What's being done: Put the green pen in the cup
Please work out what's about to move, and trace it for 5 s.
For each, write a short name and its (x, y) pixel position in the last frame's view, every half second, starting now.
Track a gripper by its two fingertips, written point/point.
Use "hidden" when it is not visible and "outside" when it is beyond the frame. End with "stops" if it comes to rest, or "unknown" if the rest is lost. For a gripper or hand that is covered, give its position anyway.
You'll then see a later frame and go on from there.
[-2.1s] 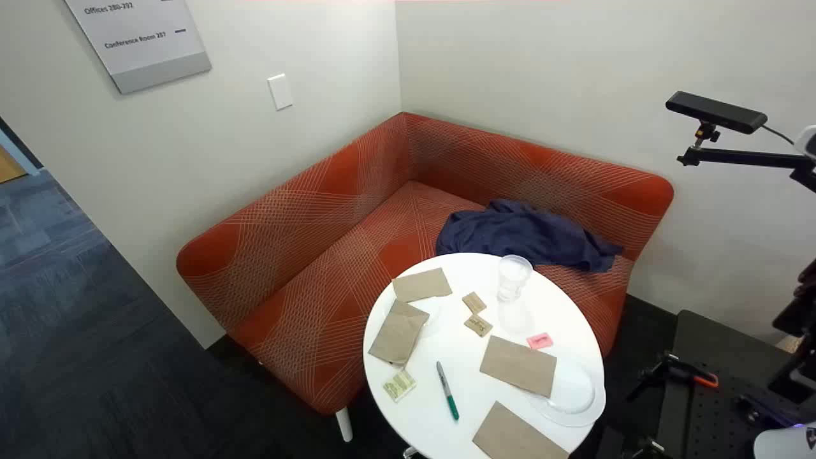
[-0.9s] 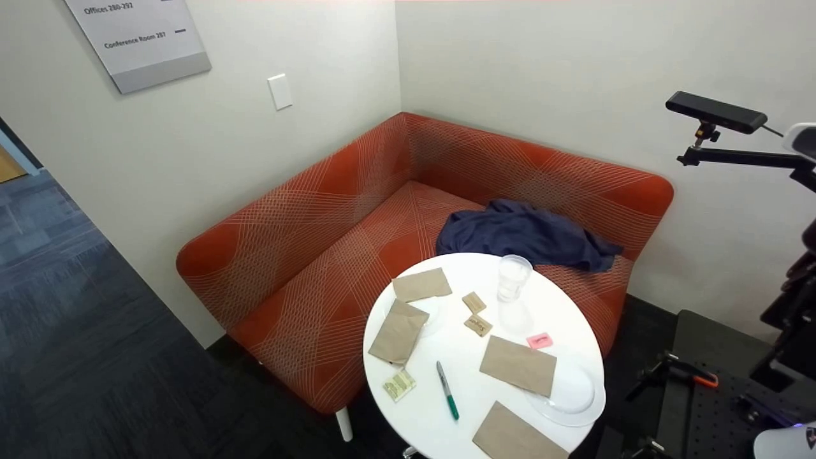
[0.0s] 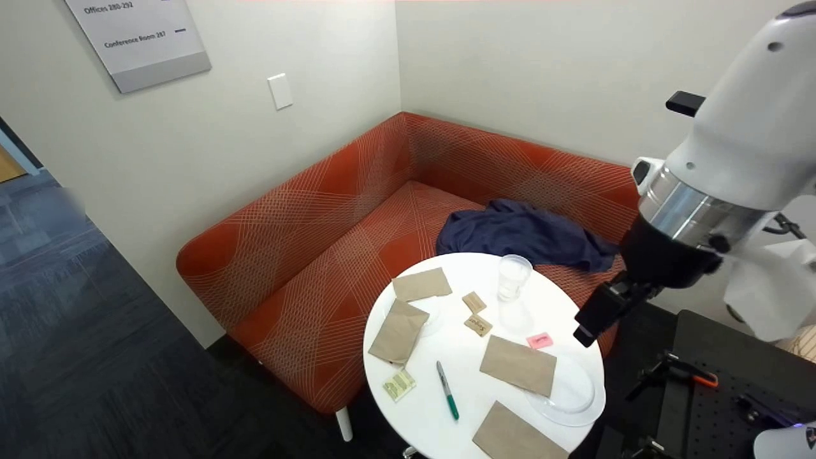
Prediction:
gripper: (619, 310)/(582, 338) (583, 326)/(541, 349) (560, 346)/(517, 366) (551, 361)/(509, 381) (549, 375)/(508, 396) (549, 375)/(508, 395) (522, 367)/(483, 385) (492, 364)/(454, 380) (480, 366)/(445, 381) (471, 369)/(437, 384) (471, 370)/(438, 384)

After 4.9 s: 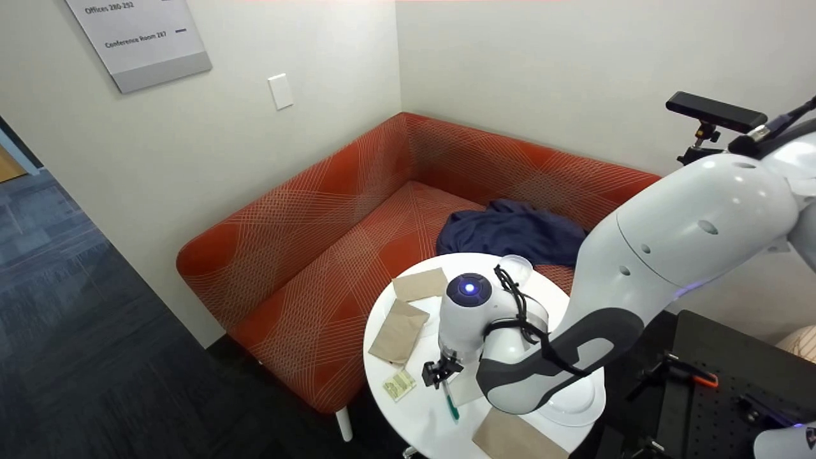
green pen: (447, 390) (447, 390) (447, 390) (446, 390) (446, 389) (451, 386) (460, 370) (474, 341) (497, 311) (531, 285) (537, 282)
gripper: (470, 370)/(437, 383) (471, 372)/(438, 385) (467, 374)/(433, 386) (452, 378)/(434, 384) (442, 379)/(437, 381) (446, 378)/(441, 380) (456, 359)/(451, 361) (468, 328)/(463, 331) (487, 298)/(482, 301) (523, 272)/(518, 275) (527, 273)/(522, 276)

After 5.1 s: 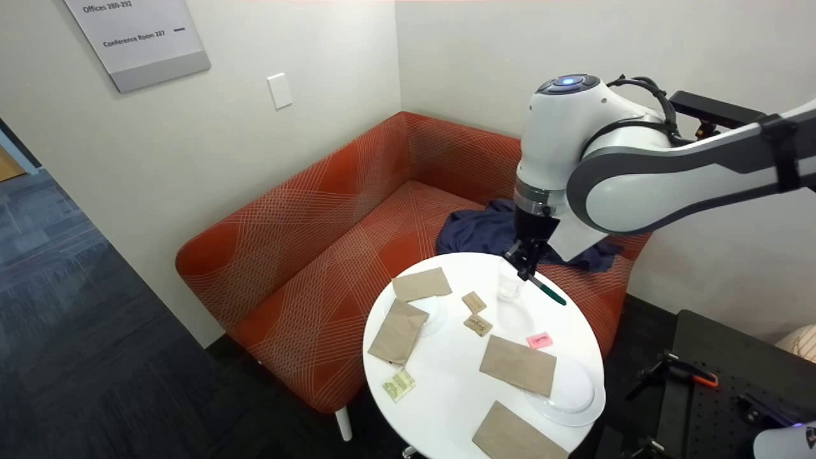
green pen: (537, 283) (522, 284) (523, 277) (525, 268) hidden hidden hidden hidden (551, 203) (551, 208) (551, 213)
gripper: (527, 273)/(522, 277) (515, 272)/(509, 275) (521, 263)/(515, 264) (531, 254)/(524, 254) (542, 246)/(535, 245) (558, 233)/(552, 231) (571, 215)/(565, 213) (571, 201)/(565, 200) (560, 194)/(554, 193) (557, 198)/(551, 197) (559, 205)/(554, 203)

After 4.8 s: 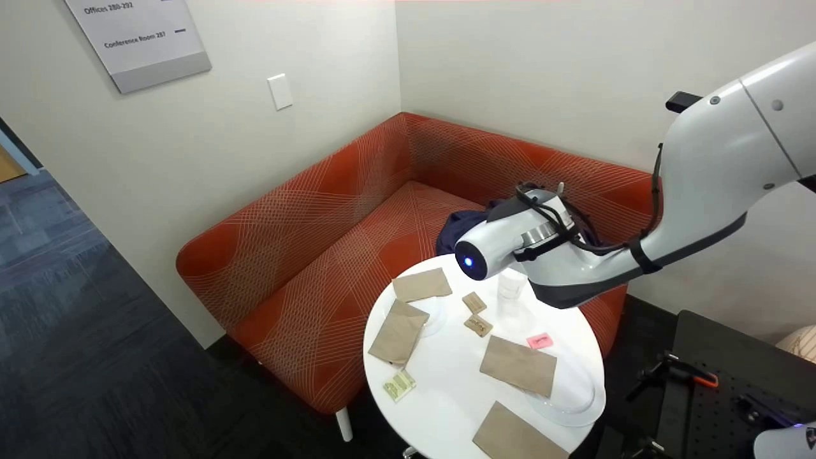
green pen: (551, 213) (550, 213) (543, 215) (531, 221) (521, 230) (513, 238) (512, 244) (510, 251) (510, 256) (513, 261) (515, 264)
gripper: (559, 204)/(554, 203) (559, 205)/(553, 203) (550, 207)/(545, 205) (537, 213)/(532, 211) (525, 222)/(520, 221) (520, 229)/(515, 228) (520, 235)/(515, 234) (515, 241)/(511, 240) (516, 248)/(511, 247) (522, 253)/(517, 252) (527, 257)/(515, 254)

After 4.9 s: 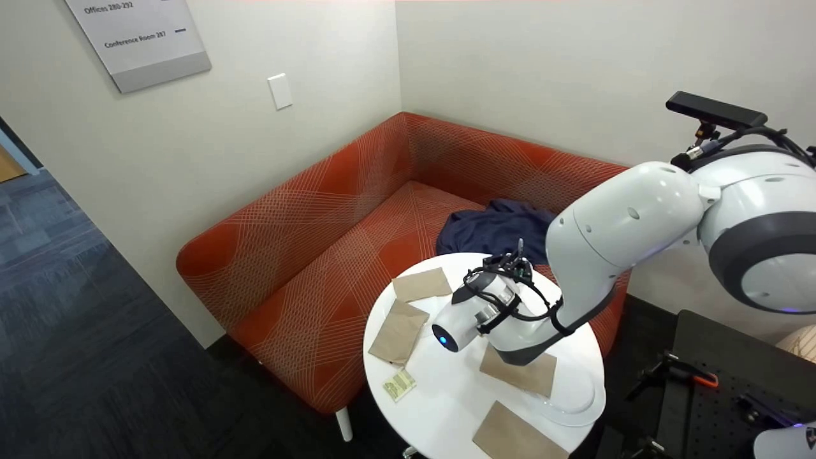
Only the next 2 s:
green pen: (515, 264) hidden hidden hidden (514, 280)
gripper: (524, 255)/(518, 254) (531, 258)/(507, 252) (532, 243)/(500, 232) (540, 219)/(505, 208) (557, 199)/(519, 189)

